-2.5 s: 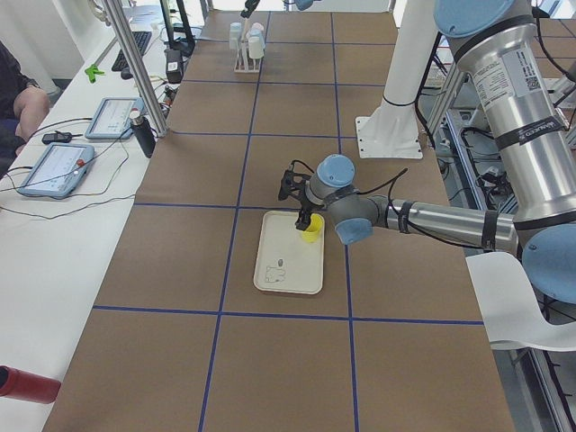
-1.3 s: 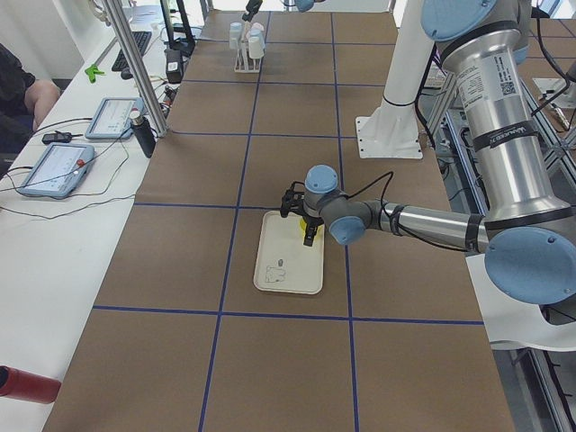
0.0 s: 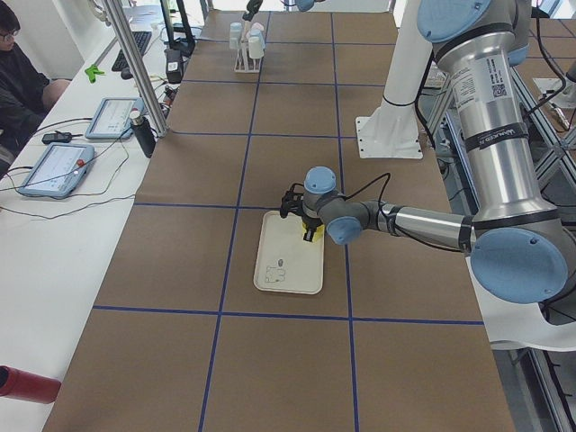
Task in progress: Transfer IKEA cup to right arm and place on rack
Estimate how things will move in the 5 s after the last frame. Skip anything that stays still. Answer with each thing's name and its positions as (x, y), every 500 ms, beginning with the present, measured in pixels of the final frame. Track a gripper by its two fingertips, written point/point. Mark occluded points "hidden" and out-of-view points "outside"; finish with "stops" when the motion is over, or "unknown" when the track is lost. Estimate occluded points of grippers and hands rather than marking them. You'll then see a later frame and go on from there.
yellow cup: (311, 229) (283, 204) (256, 180) (243, 150) (231, 121) (225, 93) (237, 72) (247, 69) (254, 68) (258, 65) (261, 63)
robot's left gripper: (310, 236)/(310, 235) (297, 227)/(297, 226) (259, 188)/(259, 188) (240, 144)/(240, 144) (233, 126)/(233, 126) (232, 99)/(231, 98) (246, 79)/(245, 78) (252, 77)/(252, 76) (260, 75)/(259, 74) (266, 71)/(266, 71) (269, 68)/(268, 67)
robot's right gripper: (245, 21)/(249, 22) (245, 21)/(249, 22) (246, 26)/(250, 27) (248, 33)/(252, 38) (253, 43)/(258, 54) (258, 45)/(263, 62) (257, 49)/(261, 67) stops

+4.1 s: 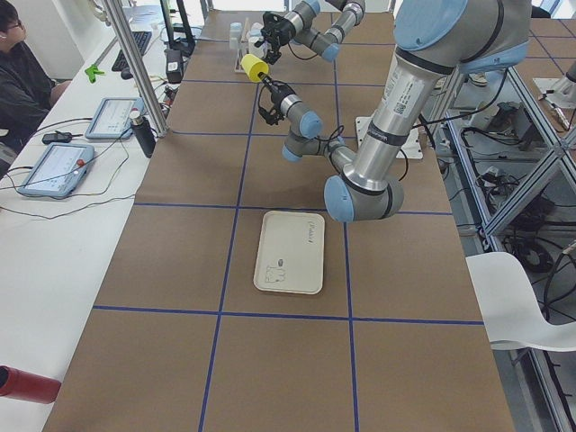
yellow cup: (255, 67) (258, 65) (261, 63) (264, 60) (265, 60) (265, 60) (265, 60) (262, 58) (249, 50) (235, 42) (229, 36)
robot's left gripper: (261, 74)/(260, 74) (267, 71)/(266, 70) (269, 67)/(269, 67) (271, 66)/(271, 66) (271, 66)/(271, 65) (271, 65)/(271, 65) (271, 66)/(270, 65) (276, 73)/(267, 62) (273, 79)/(263, 66) (264, 92)/(258, 75) (251, 111)/(250, 90)
robot's right gripper: (257, 49)/(261, 67) (256, 50)/(261, 68) (257, 51)/(261, 68) (257, 50)/(261, 68) (256, 51)/(261, 69) (256, 51)/(261, 69) (256, 54)/(260, 67) (256, 53)/(259, 67) (244, 44)/(248, 58) (228, 39)/(232, 48) (219, 30)/(224, 29)

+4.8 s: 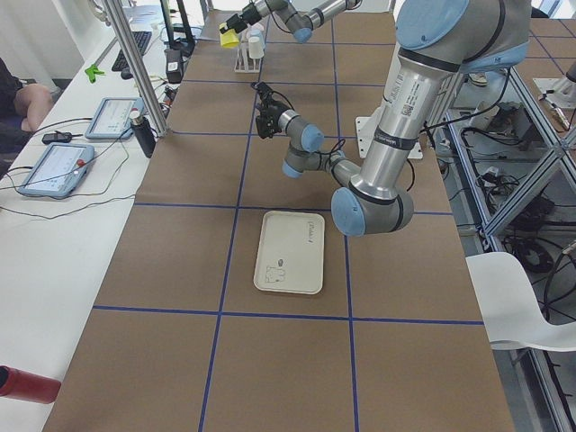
yellow cup: (229, 38) (229, 34) (230, 30) (231, 26) (232, 33) (233, 42) (234, 48) stops
robot's left gripper: (257, 102)/(254, 83) (246, 120)/(247, 97) (244, 126)/(246, 99) (245, 129)/(247, 103) (245, 130)/(247, 104) (245, 131)/(247, 105) (246, 131)/(247, 105) (241, 147)/(246, 121) (229, 183)/(240, 158) (227, 218)/(245, 198) (231, 255)/(249, 231)
robot's right gripper: (222, 34)/(227, 38) (220, 26)/(225, 22) (225, 22)/(229, 15) (226, 27)/(229, 19) (225, 31)/(229, 24) (227, 36)/(230, 28) (229, 40)/(233, 30) (227, 18)/(230, 10) outside outside (273, 2)/outside

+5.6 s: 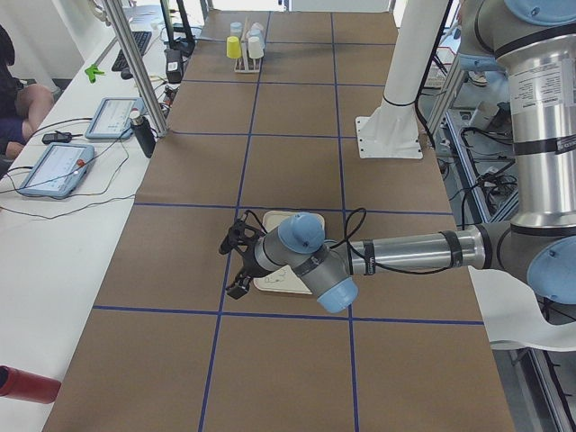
robot's left gripper: (229, 287)/(245, 260) (235, 305)/(251, 278) (238, 310)/(256, 285) (251, 315)/(268, 288) (256, 304)/(271, 274) (258, 302)/(271, 271) (259, 303)/(271, 273) (260, 305)/(272, 274) (259, 305)/(272, 274) (259, 305)/(272, 274) (259, 312)/(271, 281)
robot's right gripper: (281, 7)/outside (282, 8)/outside (283, 8)/outside (283, 8)/outside (285, 10)/(283, 3) (287, 12)/(286, 4) (289, 12)/(289, 5) (288, 9)/(288, 2) (288, 3)/outside stops

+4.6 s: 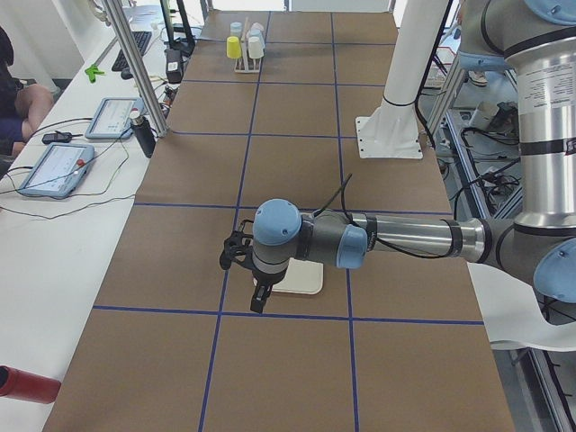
robot's left gripper: (259, 305)/(272, 274) (258, 314)/(271, 283) (257, 321)/(270, 289) (257, 321)/(270, 290) (256, 320)/(269, 289) (255, 319)/(268, 288) (254, 319)/(264, 286) stops

